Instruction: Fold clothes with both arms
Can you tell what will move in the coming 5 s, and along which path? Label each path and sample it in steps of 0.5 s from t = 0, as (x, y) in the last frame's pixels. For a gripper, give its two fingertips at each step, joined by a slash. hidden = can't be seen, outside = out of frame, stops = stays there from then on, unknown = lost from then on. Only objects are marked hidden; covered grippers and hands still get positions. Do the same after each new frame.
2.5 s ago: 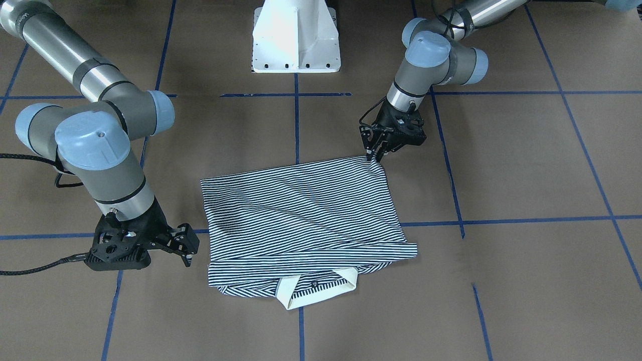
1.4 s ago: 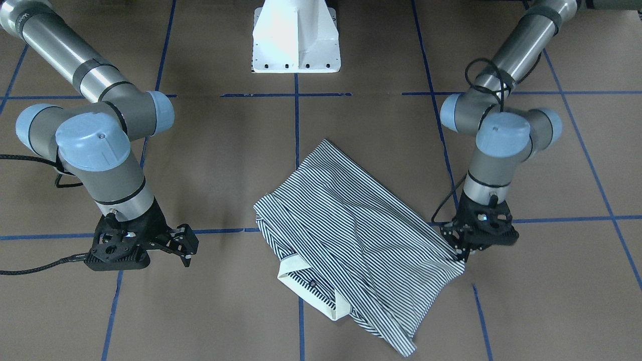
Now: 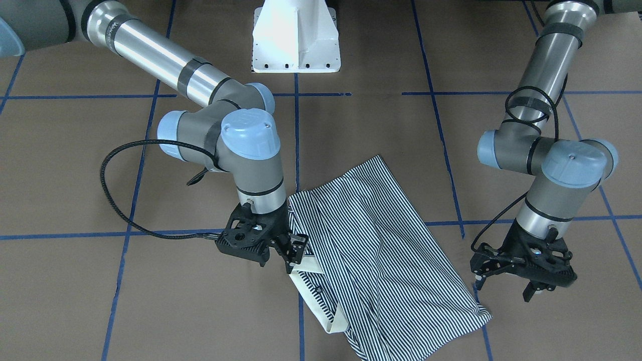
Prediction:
striped shirt with white collar: (382, 267) (382, 267) (382, 267) (382, 267) (382, 267) (382, 267) (382, 267) (358, 258) (322, 244) (307, 238) (304, 237)
robot's right gripper: (290, 270)/(265, 264) (308, 265)/(288, 259) (306, 265)/(287, 258) (309, 266)/(289, 260) (309, 270)/(290, 264) (304, 272)/(289, 268) (299, 271)/(297, 271) (275, 247)/(273, 246) (241, 215)/(239, 215) (231, 204)/(223, 204) (226, 181)/(192, 185)

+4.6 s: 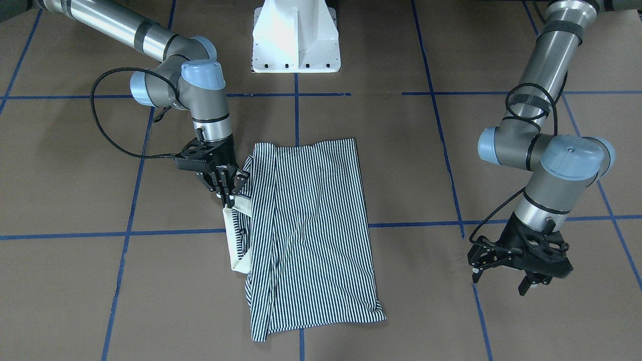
striped shirt with white collar: (306, 238) (304, 237) (301, 236) (299, 235) (299, 235) (299, 235) (299, 235) (299, 235) (299, 235) (297, 231) (295, 229)
robot's right gripper: (229, 201)/(215, 201) (227, 177)/(191, 182) (246, 161)/(210, 165) (268, 144)/(242, 150) (278, 147)/(261, 153) (279, 145)/(265, 151) (276, 146)/(263, 150) (273, 146)/(266, 149) (264, 146)/(263, 146) (233, 140)/(233, 140) (242, 133)/(226, 136)

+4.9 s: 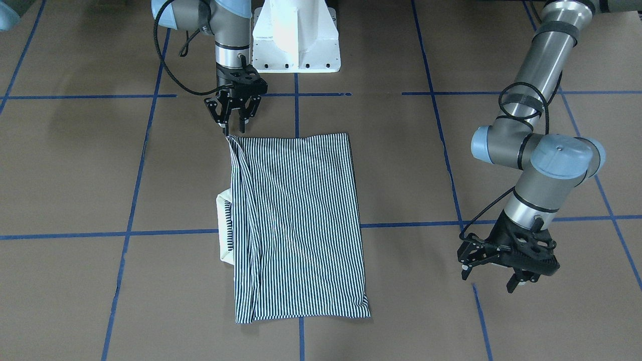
striped shirt with white collar: (295, 229) (295, 229) (295, 229) (295, 229) (295, 229) (295, 229) (295, 229) (295, 229) (292, 228) (287, 228) (282, 228)
robot's right gripper: (241, 133)/(228, 136) (251, 142)/(217, 147) (250, 156)/(216, 161) (246, 158)/(213, 163) (225, 165)/(191, 170) (205, 174)/(169, 177) (237, 175)/(201, 178) (251, 178)/(216, 182) (245, 177)/(210, 181) (218, 186)/(183, 190) (204, 193)/(167, 197)

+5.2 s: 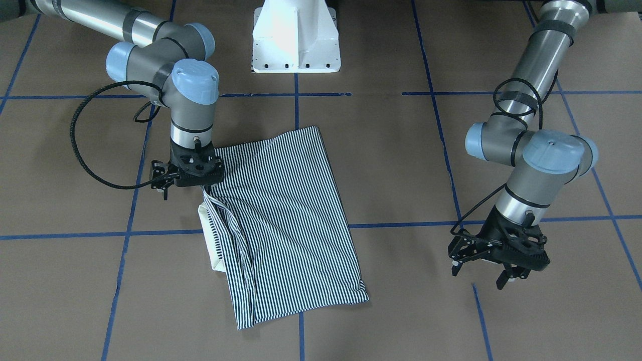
robot's left gripper: (496, 287)/(454, 274) (496, 287)/(454, 274) (492, 285)/(450, 272) (489, 285)/(447, 271) (487, 284)/(445, 270) (484, 283)/(443, 269) (481, 282)/(439, 267) stops
robot's right gripper: (205, 193)/(167, 198) (195, 200)/(155, 207) (224, 213)/(185, 219) (233, 211)/(194, 218) (222, 210)/(184, 218) (198, 216)/(158, 223) (186, 223)/(145, 230) (235, 236)/(193, 243) (242, 245)/(201, 253) (239, 246)/(199, 254) (213, 257)/(172, 266)

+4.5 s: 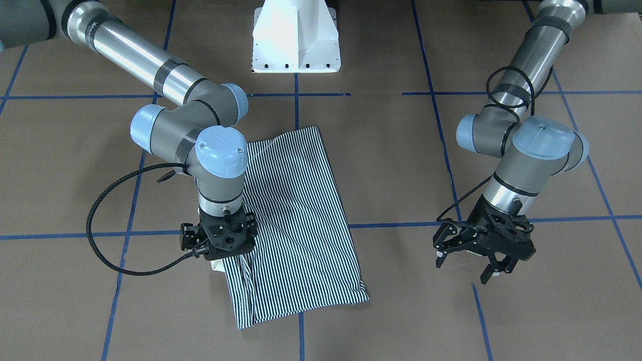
robot's left gripper: (480, 281)/(438, 266) (480, 281)/(438, 266) (472, 275)/(430, 260) (403, 212)/(366, 200) (345, 142)/(314, 138) (328, 129)/(308, 129) (323, 129)/(306, 129) (320, 130)/(303, 131) stops
robot's right gripper: (239, 246)/(199, 254) (215, 256)/(175, 265) (191, 266)/(147, 276) (196, 239)/(152, 248) (192, 217)/(153, 226) (190, 215)/(151, 224) stops

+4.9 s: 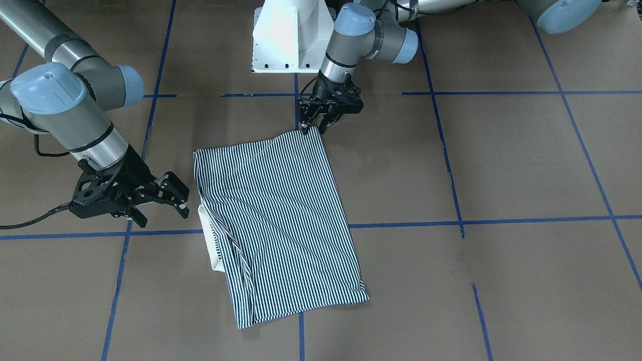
robot's left gripper: (319, 134)/(303, 134) (317, 135)/(304, 135) (310, 135)/(309, 135) (313, 140)/(312, 140) (317, 147)/(316, 147) stops
robot's right gripper: (186, 216)/(148, 225) (186, 216)/(148, 225) (187, 215)/(148, 224) (210, 192)/(180, 190) (232, 168)/(212, 162) (235, 163)/(217, 156) (235, 164)/(218, 157) (238, 164)/(221, 158) (237, 166)/(220, 160) (237, 165)/(230, 162) (239, 163)/(237, 162)

